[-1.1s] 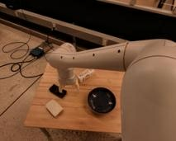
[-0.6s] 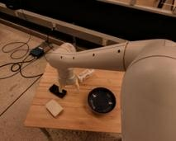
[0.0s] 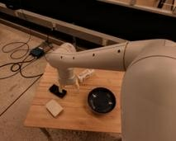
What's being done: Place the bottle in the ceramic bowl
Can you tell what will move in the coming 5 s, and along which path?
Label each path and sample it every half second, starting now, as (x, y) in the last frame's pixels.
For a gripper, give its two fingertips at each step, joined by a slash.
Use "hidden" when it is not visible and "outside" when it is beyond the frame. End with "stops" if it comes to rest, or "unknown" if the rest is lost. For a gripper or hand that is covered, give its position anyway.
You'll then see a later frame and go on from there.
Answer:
clear plastic bottle with white cap: (85, 75) (85, 75) (85, 75) (85, 75) (85, 75) (85, 75) (85, 75) (85, 75) (85, 76) (86, 76) (89, 77)
robot's right gripper: (61, 92)/(79, 91) (61, 92)/(79, 91) (61, 92)/(79, 91) (61, 92)/(79, 91) (65, 89)/(82, 87) (72, 82)/(87, 80) (76, 77)/(89, 76) (77, 73)/(90, 72) (78, 74)/(90, 73) (79, 77)/(92, 75) (83, 78)/(95, 78)

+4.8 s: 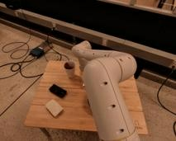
clear plastic bottle with white cap: (88, 77) (90, 77) (90, 77) (90, 78) (89, 78) (90, 80) (92, 85) (95, 91) (98, 97) (100, 102) (103, 103)
robot's right gripper: (82, 78)/(94, 77) (81, 76)/(94, 76) (81, 74)/(94, 74) (82, 76)/(92, 74) (87, 77)/(88, 76) (88, 74)/(89, 74) (91, 75)/(92, 75) (95, 83)/(96, 83) (98, 92)/(99, 92) (99, 96)/(106, 97) (96, 95)/(113, 98)

